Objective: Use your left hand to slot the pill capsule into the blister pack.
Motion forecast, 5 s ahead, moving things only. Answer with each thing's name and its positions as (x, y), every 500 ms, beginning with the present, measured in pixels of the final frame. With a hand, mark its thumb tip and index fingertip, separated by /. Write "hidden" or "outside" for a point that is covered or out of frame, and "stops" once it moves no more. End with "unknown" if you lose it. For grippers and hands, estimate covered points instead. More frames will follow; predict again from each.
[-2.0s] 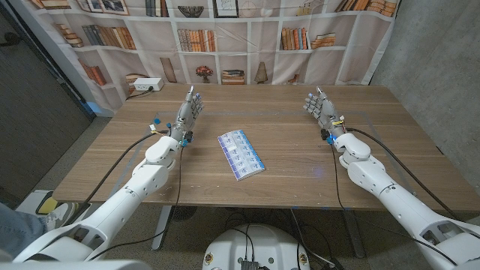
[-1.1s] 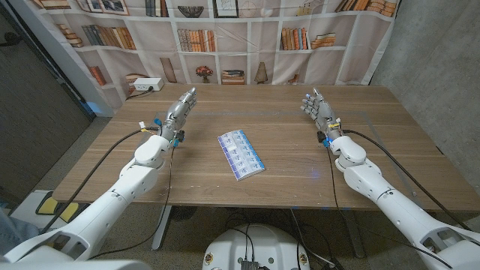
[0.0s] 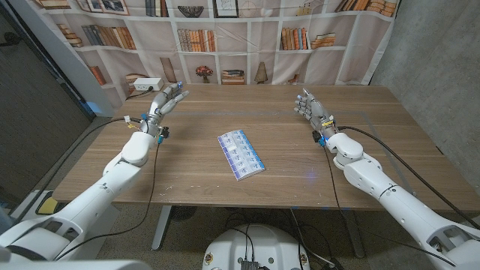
left robot hand: (188, 92)/(181, 83) (185, 98)/(173, 86) (181, 106)/(169, 89) (173, 110)/(162, 92) (167, 111)/(159, 94) (164, 113)/(160, 98) (160, 114)/(157, 102) (154, 115)/(151, 102) (149, 115)/(148, 103) (147, 115)/(146, 104) (145, 115)/(144, 106)
right robot hand: (304, 89)/(297, 97) (300, 89)/(293, 97) (299, 89)/(292, 97) (298, 91)/(290, 99) (297, 92)/(289, 100) (295, 93)/(288, 102) (295, 94)/(287, 103) (294, 95)/(286, 105) (291, 96)/(284, 106) (288, 97)/(281, 106) (287, 97)/(279, 106)

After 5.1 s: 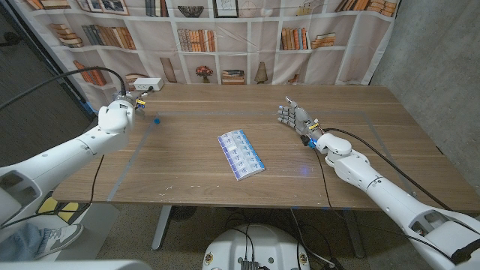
left robot hand: (145, 116)/(143, 106) (148, 119)/(145, 110) (154, 119)/(152, 111) (155, 120)/(155, 113) (155, 122)/(156, 114) (154, 123)/(157, 115) (154, 124)/(157, 117) (155, 124)/(159, 117) (155, 124)/(159, 117) stops

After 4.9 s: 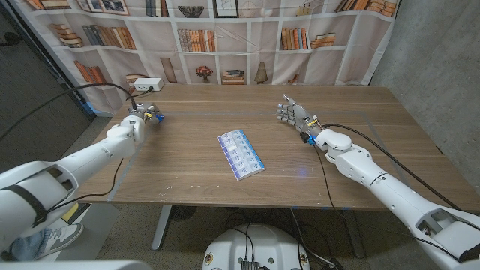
blue pill capsule: (160, 119) (162, 119) (165, 118) (165, 113) (172, 111) (181, 111) (192, 113) (203, 116) (213, 123) (219, 130) (225, 137)
left robot hand: (157, 121)/(162, 116) (160, 121)/(165, 117) (162, 120)/(167, 116) (162, 115)/(168, 111) (169, 113)/(175, 109) (178, 113)/(184, 110) (189, 115)/(195, 111) (199, 117)/(206, 114) (209, 125)/(216, 122) (216, 132)/(223, 129) (222, 138)/(229, 135)
right robot hand: (284, 94)/(278, 105) (285, 94)/(279, 105) (286, 95)/(280, 105) (287, 96)/(281, 106) (288, 96)/(281, 106) (289, 96)/(283, 106) (291, 94)/(283, 104) (293, 93)/(285, 103) (293, 95)/(286, 105) (294, 97)/(287, 106) (295, 98)/(287, 108)

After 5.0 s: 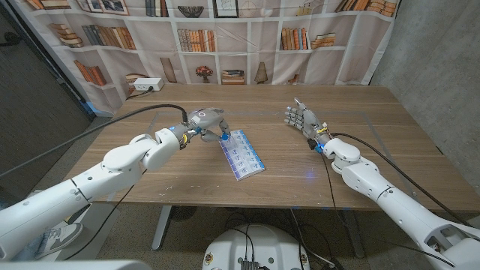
right robot hand: (295, 98)/(287, 108) (299, 99)/(291, 109) (301, 100)/(293, 110) (301, 101)/(293, 111) (301, 102)/(293, 112) (301, 102)/(293, 112) (301, 103)/(293, 112) (301, 102)/(293, 112) (301, 103)/(294, 112) stops

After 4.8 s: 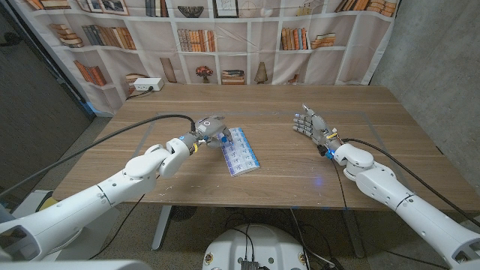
left robot hand: (221, 144)/(230, 141) (221, 143)/(231, 140) (221, 143)/(230, 138) (220, 141)/(229, 134) (221, 140)/(228, 134) (222, 140)/(227, 135) (223, 139)/(226, 135) stops

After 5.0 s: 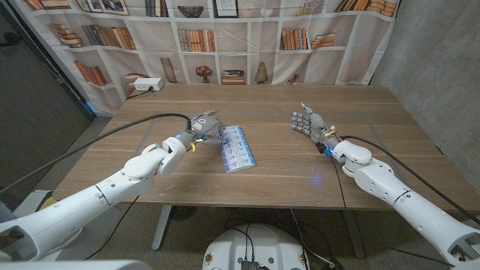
robot's left hand: (222, 138) (223, 140) (222, 141) (222, 141) (223, 142) (224, 144) (226, 143) (226, 143) (226, 144) stops

